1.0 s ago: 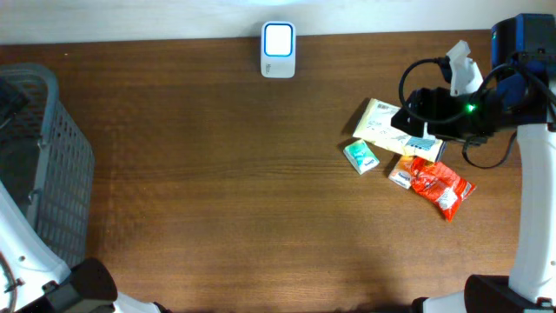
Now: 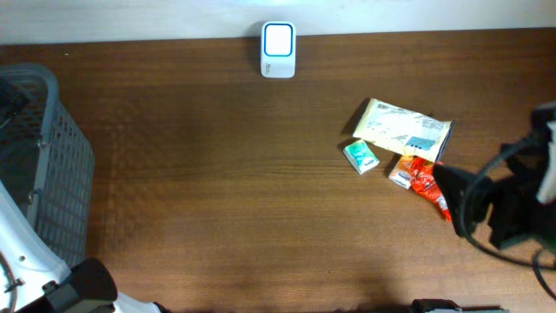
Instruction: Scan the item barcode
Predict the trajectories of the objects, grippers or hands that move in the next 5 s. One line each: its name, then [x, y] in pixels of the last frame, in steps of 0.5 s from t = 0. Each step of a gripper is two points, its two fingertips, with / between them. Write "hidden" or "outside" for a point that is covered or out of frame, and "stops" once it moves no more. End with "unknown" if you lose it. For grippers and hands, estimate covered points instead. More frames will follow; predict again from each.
robot's left gripper: outside/[5, 101] outside/[5, 102] outside/[5, 101] outside/[5, 102] outside/[12, 102] [90, 152]/[147, 148] [134, 188]/[183, 193] [135, 196]/[184, 201] stops
robot's right gripper: [433, 166]/[495, 146] [410, 154]/[473, 136] [376, 197]/[422, 182] stops

